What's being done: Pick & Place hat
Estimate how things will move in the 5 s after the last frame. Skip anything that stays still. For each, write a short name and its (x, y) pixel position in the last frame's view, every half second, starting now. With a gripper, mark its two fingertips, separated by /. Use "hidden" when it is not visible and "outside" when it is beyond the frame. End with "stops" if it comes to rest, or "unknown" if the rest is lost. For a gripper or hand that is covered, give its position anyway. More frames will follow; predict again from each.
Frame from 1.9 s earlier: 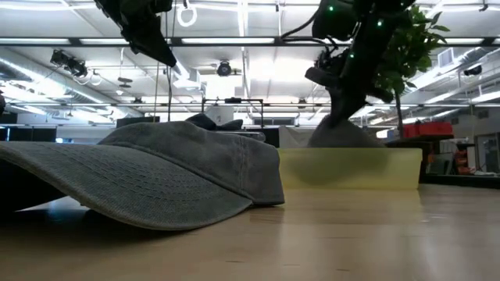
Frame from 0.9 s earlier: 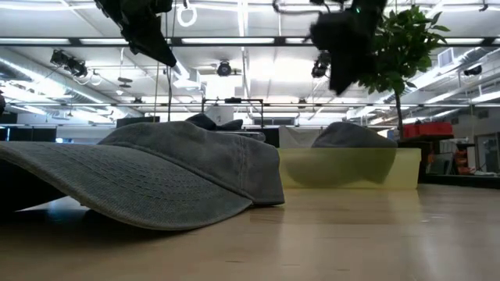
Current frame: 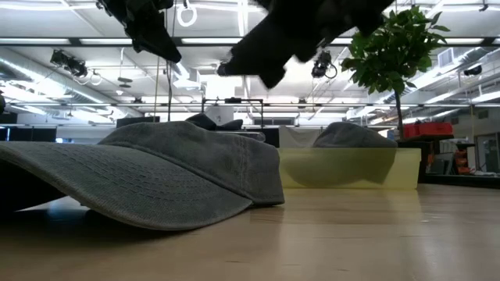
gray denim baseball cap: (145, 175) (145, 175) (155, 177) (210, 121) (335, 86) (357, 122) (355, 134) (357, 134) (364, 144) stops
gray baseball cap: (344, 156) (344, 156) (344, 156) (344, 156) (344, 156) (342, 159) (343, 162) (343, 162) (342, 166) (338, 167) (337, 167)
robot's right gripper: (230, 59)/(224, 72) (206, 126)/(201, 134) (234, 165)/(230, 169) (248, 83)/(247, 85) (356, 54)/(356, 54) (333, 111)/(334, 111) (338, 127)/(339, 126) (336, 76)/(338, 74) (336, 128)/(336, 128) (336, 155)/(336, 155) (316, 83)/(316, 83)

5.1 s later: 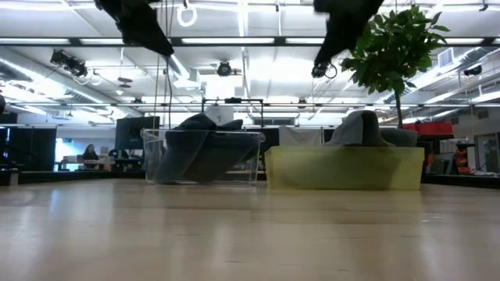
robot's left gripper: (171, 56)/(172, 53) (132, 23)/(132, 19) (131, 40)/(130, 36) (138, 70)/(137, 67) (138, 79)/(137, 76) stops
robot's right gripper: (317, 65)/(317, 65) (339, 52)/(339, 52) (358, 68)/(358, 68) (368, 83)/(368, 83) (370, 106)/(370, 106) (373, 116)/(373, 116) (368, 88)/(368, 89) (389, 65)/(388, 66) (380, 88)/(379, 89) (385, 75)/(384, 76) (385, 76)/(384, 76)

